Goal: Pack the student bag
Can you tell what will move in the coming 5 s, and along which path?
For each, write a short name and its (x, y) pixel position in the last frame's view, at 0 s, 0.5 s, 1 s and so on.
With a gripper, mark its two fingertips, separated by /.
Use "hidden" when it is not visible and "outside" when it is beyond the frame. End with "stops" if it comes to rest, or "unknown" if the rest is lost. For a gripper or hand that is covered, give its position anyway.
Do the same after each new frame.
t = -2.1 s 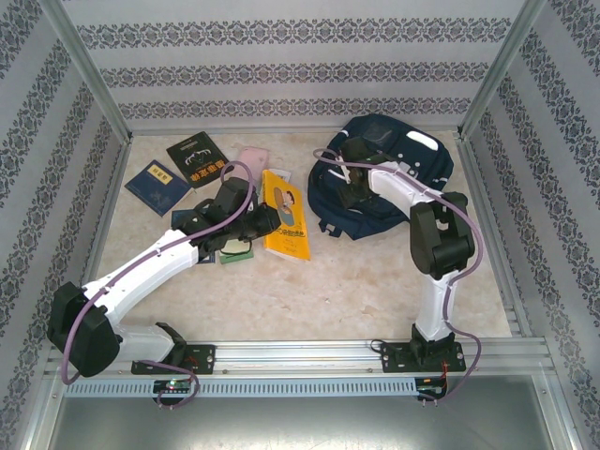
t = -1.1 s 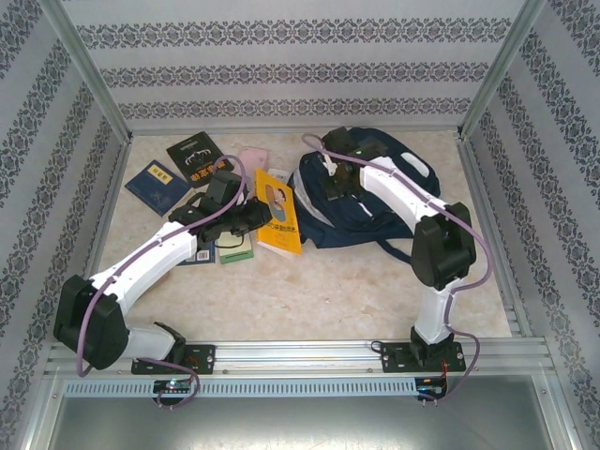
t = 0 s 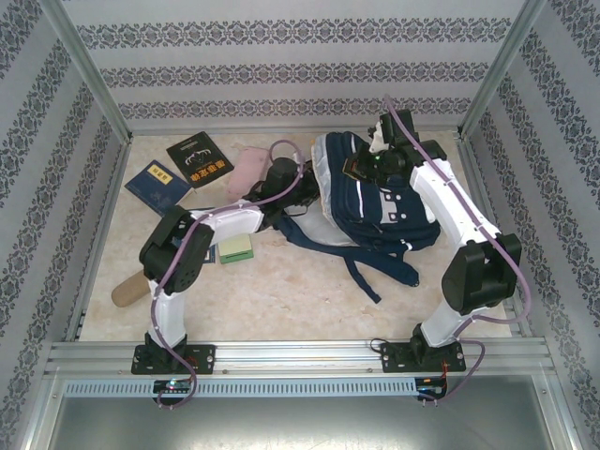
blue book with barcode: (192, 236) (192, 236) (192, 236) (192, 236) (192, 236) (194, 236) (206, 236) (233, 244) (232, 244) (227, 245) (223, 245)
green notepad: (234, 238) (234, 238) (234, 238) (234, 238) (234, 238) (235, 238) (246, 236) (274, 231) stops
flat white labeled package: (271, 199) (271, 199) (271, 199) (271, 199) (271, 199) (271, 199) (274, 196) (286, 190) stops
robot's left gripper: (329, 181)/(331, 179) (361, 193)/(363, 191) (347, 206)/(366, 195) (305, 199)/(329, 188) (227, 213)/(254, 202) (188, 241)/(212, 228) (214, 245)/(233, 232) (235, 252)/(254, 240) (217, 271)/(229, 263) (207, 271)/(213, 266) (200, 264)/(212, 255)
robot's right gripper: (346, 171)/(347, 171) (349, 167)/(349, 167) (357, 169)/(358, 169) (358, 172)/(359, 172) (341, 184)/(353, 188) (293, 199)/(306, 200) (274, 215)/(287, 215) (269, 215)/(281, 215) (247, 220)/(258, 219) (233, 233)/(243, 231) (236, 242)/(246, 240)

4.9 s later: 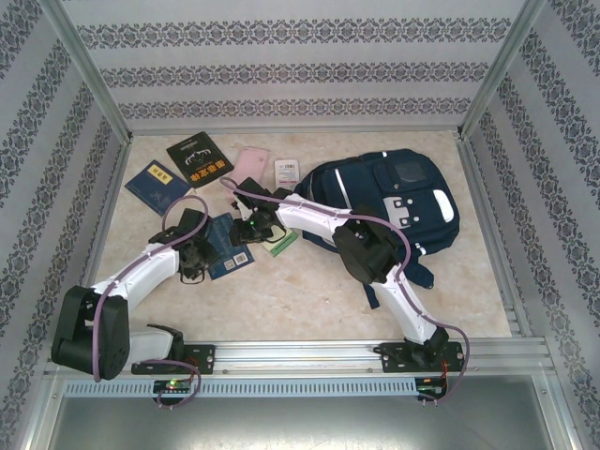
blue book with barcode: (223, 246) (224, 244) (225, 244) (225, 243) (224, 241) (234, 221) (246, 196) (256, 174) (255, 169) (251, 174) (249, 185)
robot's left gripper: (201, 268)/(212, 259) (206, 265)/(214, 260) (208, 264)/(214, 259) (208, 262)/(214, 258) (209, 262)/(214, 258) (209, 262)/(214, 257) (205, 254)/(219, 240) (230, 207)/(236, 187) (242, 190)/(242, 172) (238, 176)/(238, 174) (237, 188)/(237, 186)
robot's right gripper: (236, 243)/(245, 241) (236, 240)/(247, 238) (236, 239)/(246, 237) (240, 238)/(252, 235) (236, 239)/(246, 238) (217, 240)/(221, 240) (236, 231)/(238, 231) (274, 175)/(275, 176) (265, 170)/(266, 172) (268, 184)/(269, 185) (297, 194)/(307, 198)

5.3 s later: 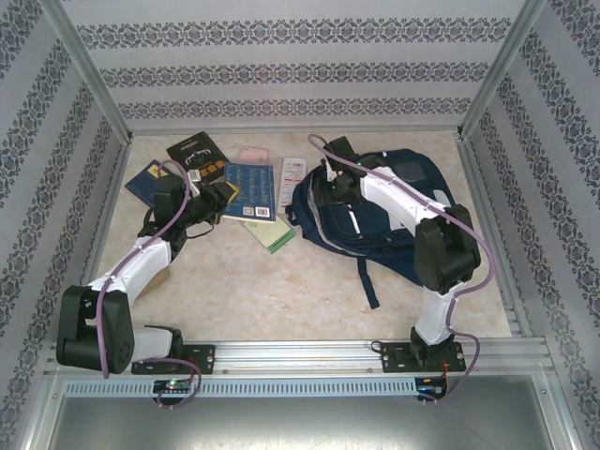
navy backpack: (377, 205) (377, 205) (376, 204) (373, 202) (371, 200) (370, 200) (369, 202) (365, 207) stops
blue book with barcode: (248, 192) (248, 193) (273, 196) hidden hidden hidden hidden hidden hidden hidden hidden
navy book with yellow label: (157, 188) (157, 188) (157, 188) (157, 188) (157, 188) (157, 188) (157, 188) (157, 188) (157, 188) (161, 191) (174, 206)
robot's left gripper: (237, 192)/(237, 189) (236, 192)/(236, 190) (253, 198)/(254, 196) (311, 186)/(312, 184) (354, 193)/(355, 191) (352, 200)/(365, 192) (322, 211)/(346, 205) (250, 198)/(277, 187) (186, 192)/(209, 176) (174, 188)/(192, 171) (184, 211)/(200, 193)
robot's right gripper: (320, 199)/(333, 199) (329, 209)/(338, 206) (338, 196)/(339, 195) (353, 172)/(354, 172) (353, 167)/(354, 167) (357, 166)/(358, 166) (356, 169)/(356, 169) (340, 185)/(341, 186) (321, 188)/(341, 193) (305, 191)/(332, 196) (291, 201)/(319, 203)

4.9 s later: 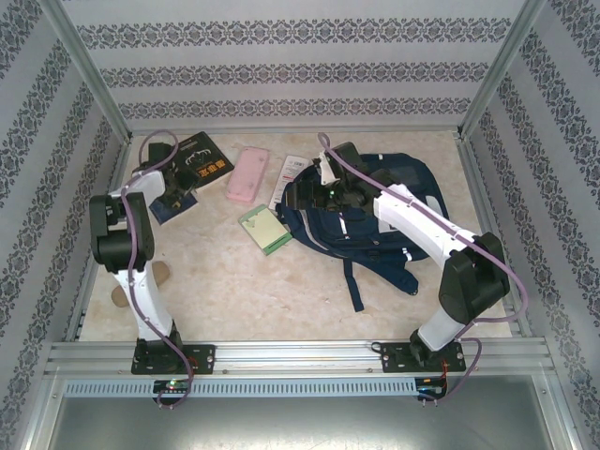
navy book with yellow label: (166, 195) (202, 241) (214, 257) (214, 256) (214, 256) (220, 251) (215, 245) (209, 240) (210, 240) (218, 246) (224, 253)
robot's left gripper: (180, 203)/(196, 185) (221, 255)/(241, 238) (201, 260)/(222, 239) (192, 271)/(212, 251) (193, 272)/(213, 253) (206, 268)/(222, 247) (214, 251)/(223, 237) (206, 251)/(216, 238) (205, 241)/(214, 228) (204, 266)/(218, 249) (202, 268)/(215, 253)
robot's right gripper: (292, 200)/(320, 203) (283, 203)/(311, 202) (256, 221)/(278, 217) (238, 240)/(246, 239) (231, 249)/(237, 248) (236, 240)/(240, 240) (229, 249)/(233, 248) (235, 225)/(245, 224) (307, 201)/(321, 200) (298, 208)/(313, 207) (288, 211)/(302, 209)

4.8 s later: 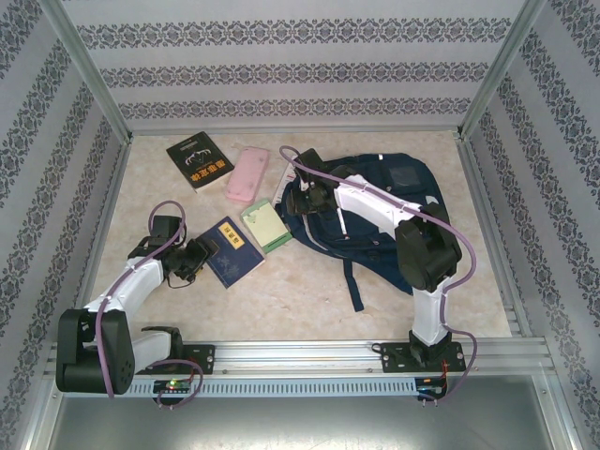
navy backpack: (367, 209) (348, 214) (342, 214) (343, 214) (341, 214) (343, 213) (351, 211) (351, 211) (351, 211) (352, 211) (357, 210)
navy book with yellow label: (227, 252) (219, 255) (217, 254) (216, 255) (216, 256) (220, 254) (225, 251) (226, 250) (225, 249) (225, 248) (232, 237)
green notepad: (266, 226) (253, 233) (249, 235) (250, 235) (250, 235) (253, 233) (257, 230) (258, 228) (258, 228) (259, 227) (263, 224)
robot's left gripper: (202, 267)/(215, 252) (201, 271)/(214, 256) (200, 272)/(213, 257) (194, 269)/(207, 254) (195, 274)/(208, 260) (205, 270)/(216, 256) (213, 254)/(222, 242) (199, 267)/(210, 254) (202, 272)/(214, 258) (204, 273)/(216, 259) (217, 255)/(225, 243)
robot's right gripper: (294, 208)/(309, 207) (260, 228)/(269, 226) (255, 229)/(267, 225) (230, 234)/(239, 230) (233, 255)/(239, 252) (230, 258)/(236, 256) (231, 257)/(237, 255) (238, 253)/(249, 250) (243, 256)/(254, 254) (236, 257)/(247, 254) (239, 257)/(248, 255)

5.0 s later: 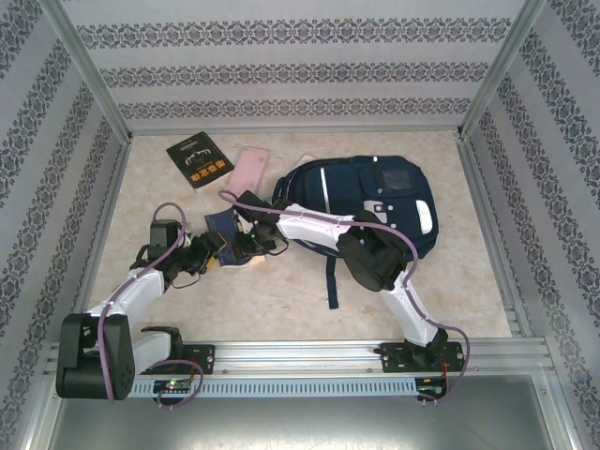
navy book with yellow label: (232, 237) (232, 239) (234, 241) (234, 240) (234, 238) (238, 230) (233, 229) (227, 219) (227, 203) (236, 199) (274, 193)
robot's left gripper: (217, 255)/(225, 243) (216, 259)/(224, 249) (216, 260)/(223, 252) (215, 261)/(223, 253) (217, 262)/(225, 253) (224, 235)/(229, 227) (228, 246)/(230, 244) (223, 233)/(225, 231) (218, 216)/(220, 215) (223, 216)/(225, 214) (267, 207)/(269, 205)
robot's right gripper: (239, 257)/(248, 255) (239, 256)/(248, 255) (240, 257)/(257, 253) (256, 258)/(274, 256) (256, 252)/(262, 252) (257, 250)/(263, 249) (253, 252)/(260, 252) (257, 231)/(273, 228) (310, 202)/(325, 200) (319, 204)/(319, 203) (343, 171)/(344, 171)

